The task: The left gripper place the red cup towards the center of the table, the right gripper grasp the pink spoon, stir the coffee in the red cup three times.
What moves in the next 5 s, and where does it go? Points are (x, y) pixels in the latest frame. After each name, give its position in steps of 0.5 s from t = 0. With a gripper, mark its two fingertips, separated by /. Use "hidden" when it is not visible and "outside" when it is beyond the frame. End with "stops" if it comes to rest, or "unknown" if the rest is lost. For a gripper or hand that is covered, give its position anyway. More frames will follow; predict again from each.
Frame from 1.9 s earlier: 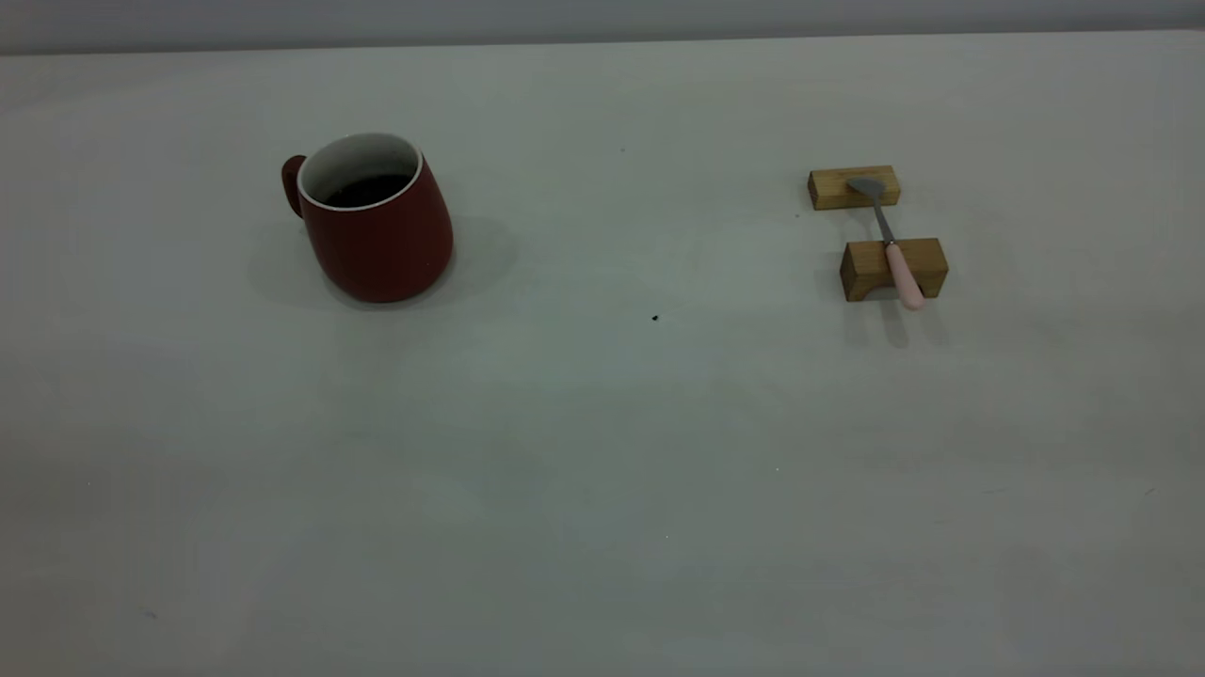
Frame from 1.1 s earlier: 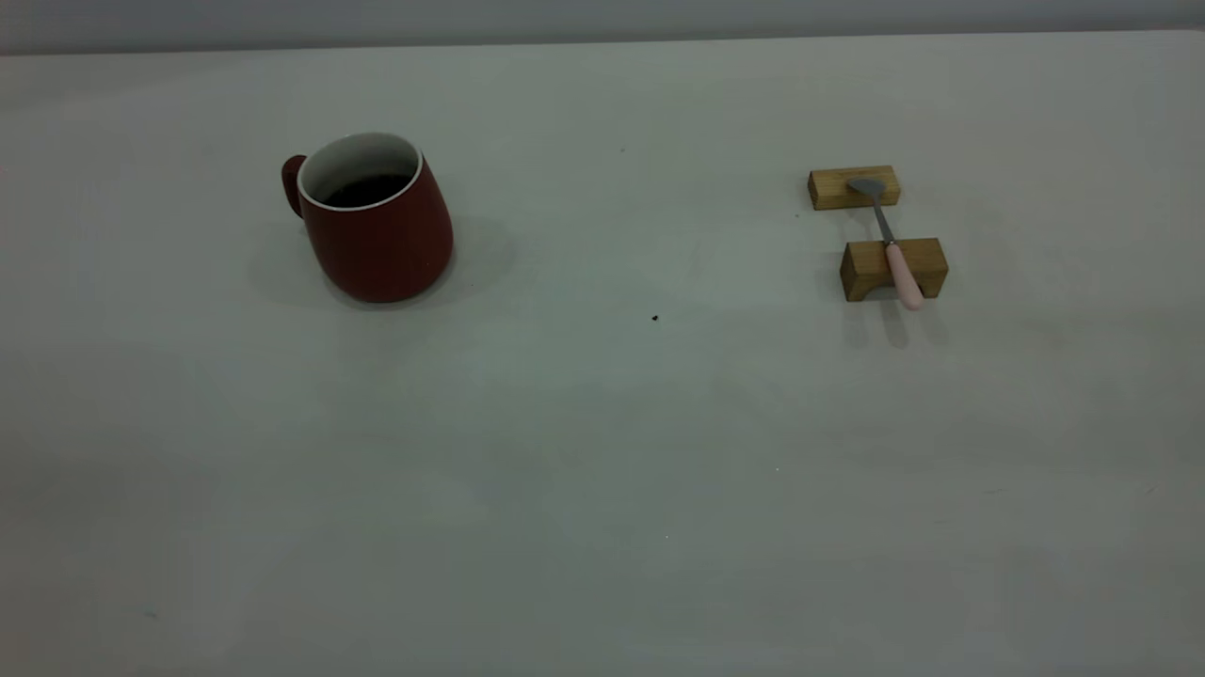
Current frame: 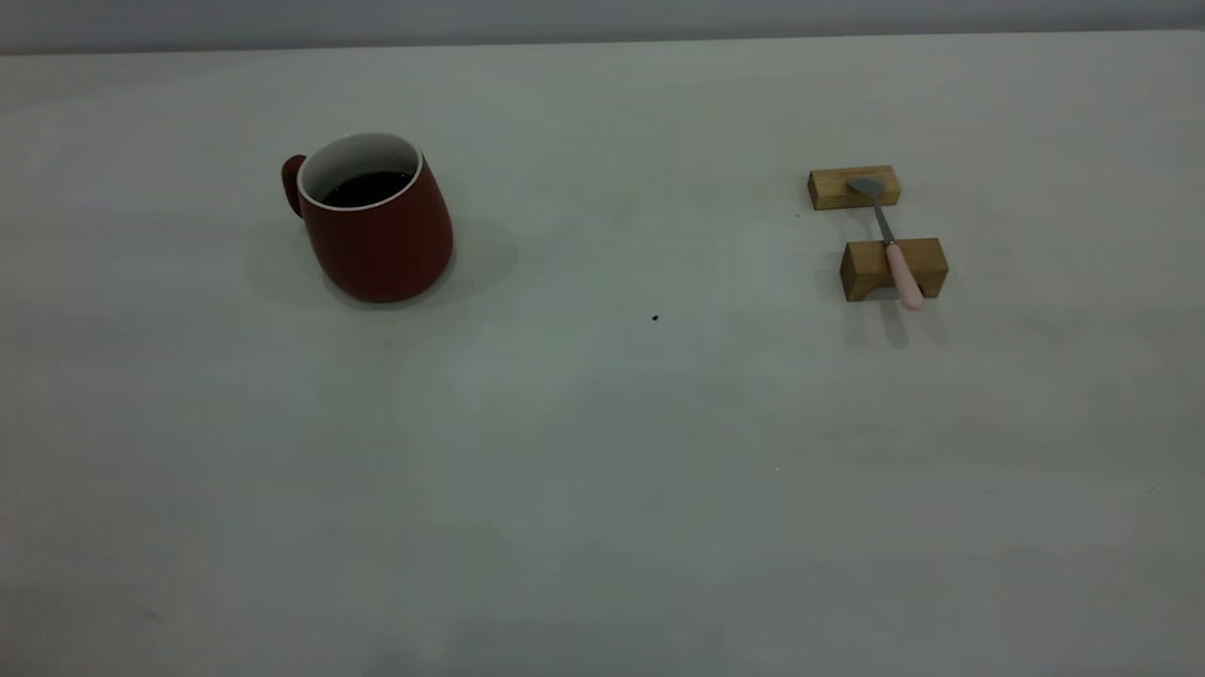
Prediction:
red cup: (373, 216) (373, 216) (373, 216) (373, 216) (373, 216) (385, 215) (435, 213) (514, 208) (546, 204) stops
robot's left gripper: outside outside (55, 139)/(93, 169) (194, 227)/(203, 267) (264, 246)/(268, 288) (304, 229)/(308, 272) (359, 223)/(361, 268) (440, 223)/(443, 269) (485, 223)/(488, 270) (406, 130)/(413, 178) (377, 153)/(385, 196)

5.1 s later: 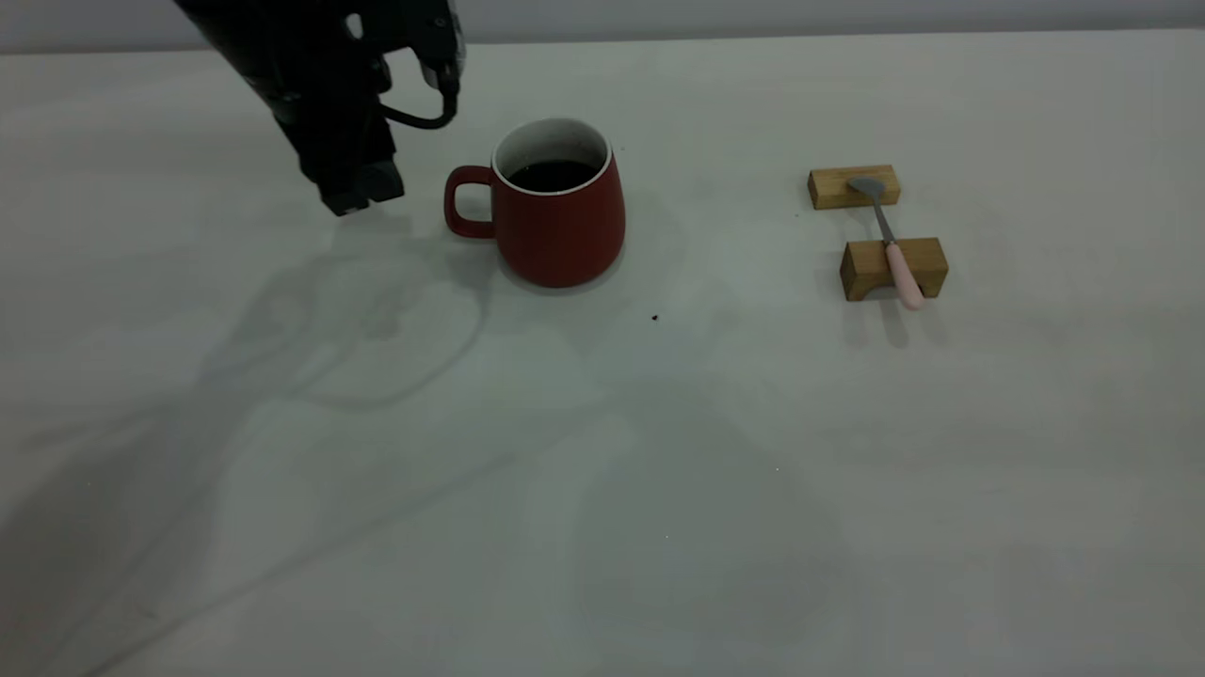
red cup: (550, 203) (566, 204) (582, 204) (600, 203) stops
robot's left gripper: (387, 149)/(394, 191) (444, 175)/(449, 214) (500, 186)/(505, 225) (531, 189)/(536, 229) (528, 163)/(533, 203) outside outside outside outside outside outside

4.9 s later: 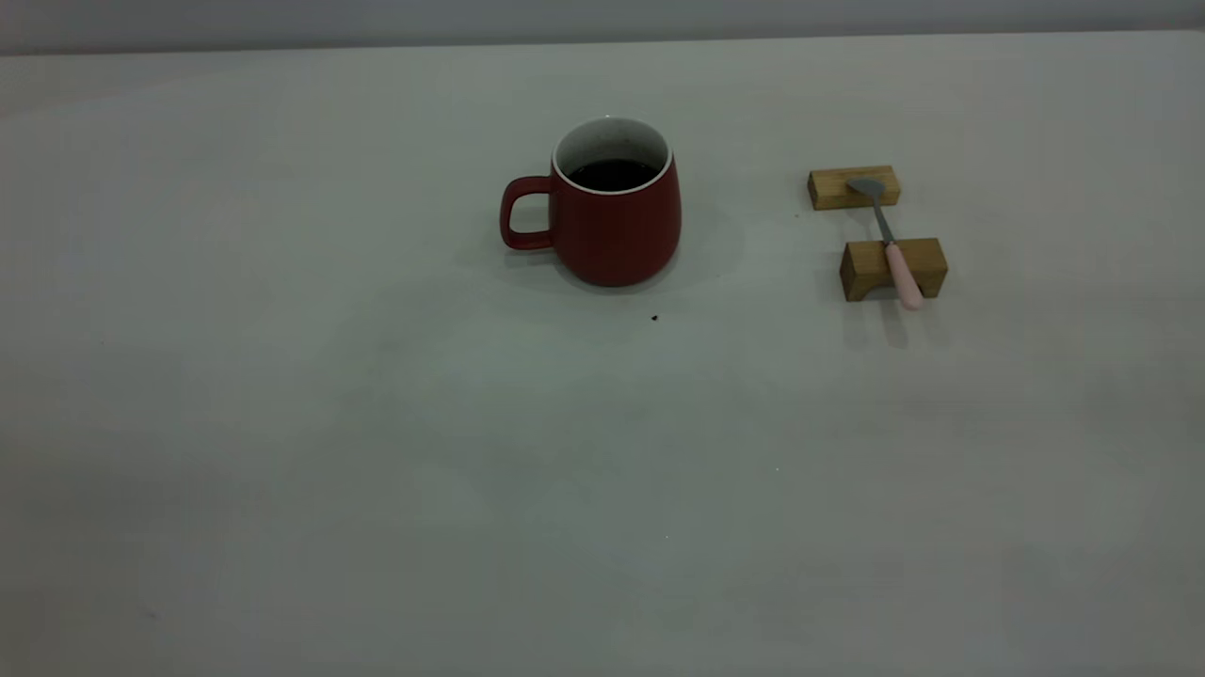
pink-handled spoon: (891, 244) (891, 244) (891, 244) (891, 244) (891, 244) (891, 244) (891, 244) (810, 167) (705, 65) (620, 27) (581, 77)
robot's right gripper: outside outside (928, 116)/(1019, 136) (858, 227)/(946, 225) (857, 265)/(939, 258) (858, 294)/(938, 294) (859, 325)/(926, 325) (909, 278)/(927, 277) (658, 130)/(674, 148) outside outside

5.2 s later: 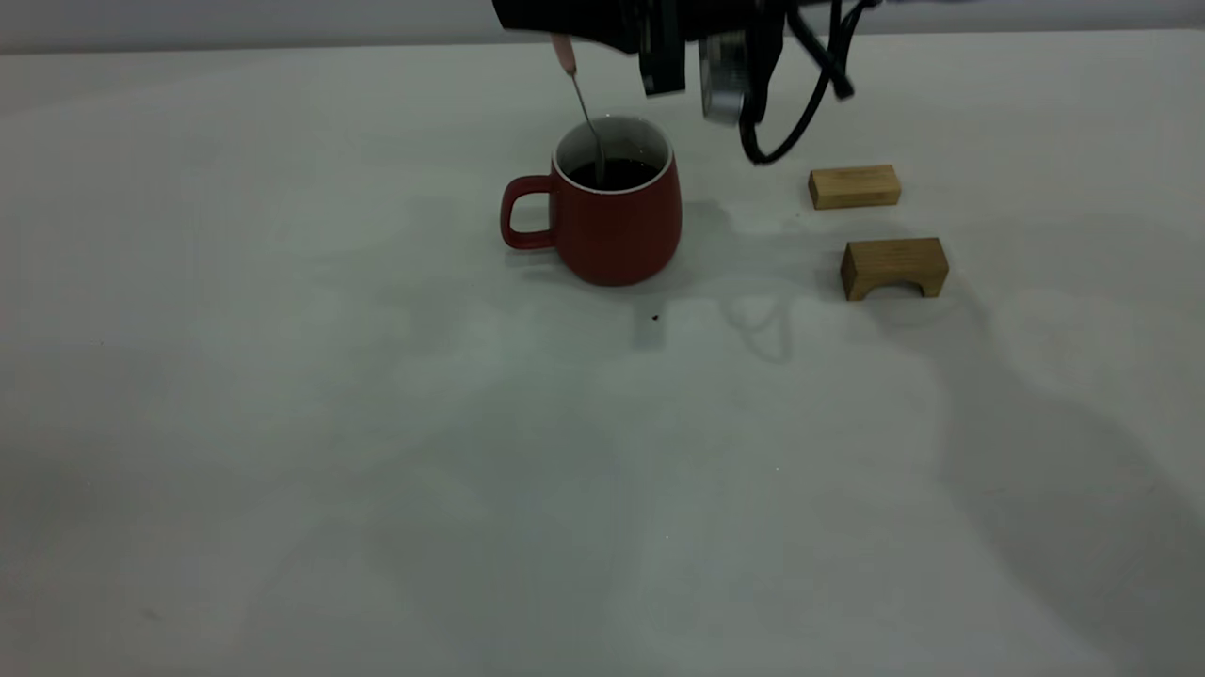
pink-handled spoon: (578, 96) (621, 125) (589, 128) (587, 138) (584, 148) (582, 157) (586, 160) (588, 166) (588, 174) (589, 183) (589, 188)
robot's right gripper: outside/(503, 11) (567, 42)/(566, 57) (528, 40)/(527, 56) (524, 99)/(523, 114) (564, 88)/(562, 102) (510, 66)/(509, 81) (553, 50)/(552, 65) (550, 43)/(572, 116) (751, 33)/(824, 62) outside outside

